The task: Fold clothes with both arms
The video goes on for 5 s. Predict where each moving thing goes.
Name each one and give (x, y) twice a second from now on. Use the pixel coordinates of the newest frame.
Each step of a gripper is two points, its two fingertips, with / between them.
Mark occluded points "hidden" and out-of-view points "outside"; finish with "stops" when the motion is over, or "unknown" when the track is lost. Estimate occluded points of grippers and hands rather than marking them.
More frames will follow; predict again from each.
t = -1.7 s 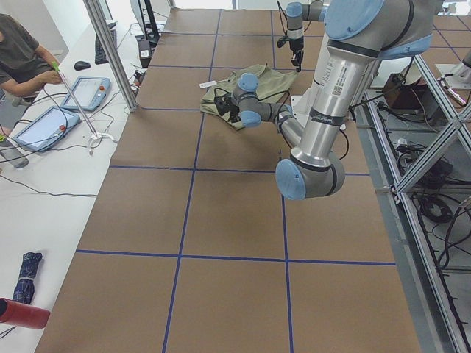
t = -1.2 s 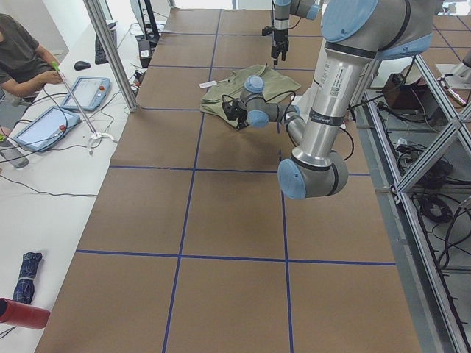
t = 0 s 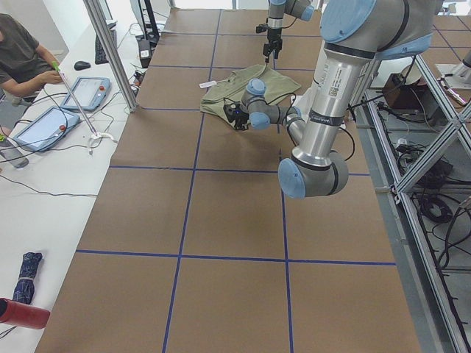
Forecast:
olive green shirt: (249, 95) (239, 104) (229, 112) (218, 119) (210, 120) stops
robot's left gripper: (236, 129)/(235, 127) (223, 135)/(223, 134) (185, 141)/(185, 141) (154, 137)/(154, 136) (154, 135)/(152, 128) (169, 136)/(168, 128) (173, 141)/(172, 133) (174, 145)/(173, 137) stops
robot's right gripper: (268, 64)/(276, 60) (267, 63)/(276, 60) (266, 63)/(275, 59) (263, 62)/(272, 59) (257, 65)/(265, 62) (251, 80)/(257, 74) (256, 93)/(252, 83) (257, 104)/(251, 95) (256, 105)/(253, 101) (254, 103)/(254, 103) (253, 98)/(252, 98)

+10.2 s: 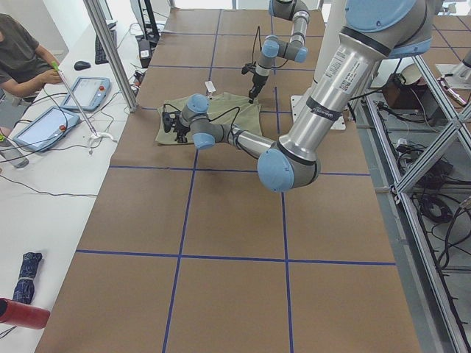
robot's left gripper: (177, 140)/(175, 132) (177, 140)/(175, 132) (194, 129)/(192, 121) (232, 121)/(227, 112) (253, 129)/(247, 120) (262, 132)/(256, 124) (267, 134)/(262, 128) (266, 134)/(265, 131) (267, 133)/(267, 132) (271, 134)/(267, 130) (271, 132)/(271, 132)
robot's right gripper: (251, 103)/(253, 101) (252, 102)/(253, 101) (254, 97)/(254, 96) (258, 93)/(259, 93) stops

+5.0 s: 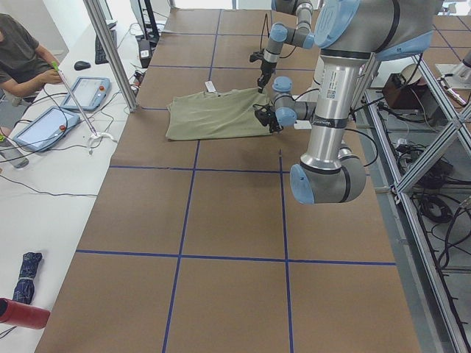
olive green shirt: (219, 115) (224, 112) (227, 109) (225, 109) (219, 110) (212, 111) stops
robot's left gripper: (271, 132)/(271, 131) (275, 122)/(275, 122) (280, 113)/(280, 113) (267, 102)/(267, 101) (234, 101)/(234, 100) (208, 112)/(208, 112) (193, 123)/(193, 122) (176, 134)/(174, 125) (176, 130)/(174, 119) (171, 130)/(169, 118) (171, 128)/(169, 117)
robot's right gripper: (260, 93)/(261, 92) (264, 87)/(265, 86) (271, 85)/(272, 85) (257, 77)/(258, 77) (229, 77)/(229, 77) (207, 84)/(208, 84) (196, 93)/(200, 91) (182, 84)/(189, 78) (187, 86)/(193, 80) (203, 98)/(203, 98) (200, 101)/(200, 101)

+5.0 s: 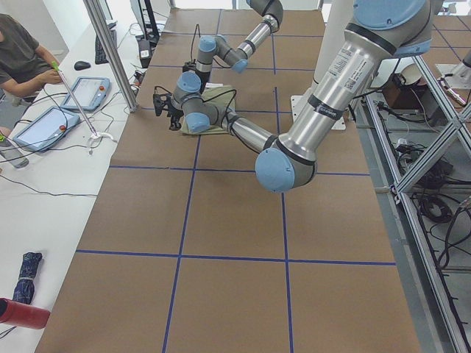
robot's left gripper: (171, 129)/(169, 117) (173, 134)/(171, 122) (171, 143)/(172, 131) (162, 162)/(167, 149) (158, 188)/(168, 168) (168, 222)/(180, 200) (179, 224)/(189, 201) (185, 231)/(194, 207) (188, 229)/(196, 205) (189, 230)/(197, 205) (198, 241)/(205, 216)
robot's right gripper: (199, 100)/(199, 100) (185, 91)/(185, 91) (182, 71)/(182, 71) (194, 44)/(194, 44) (212, 27)/(212, 26) (230, 18)/(231, 12) (232, 16)/(234, 9) (234, 16)/(236, 9) stops

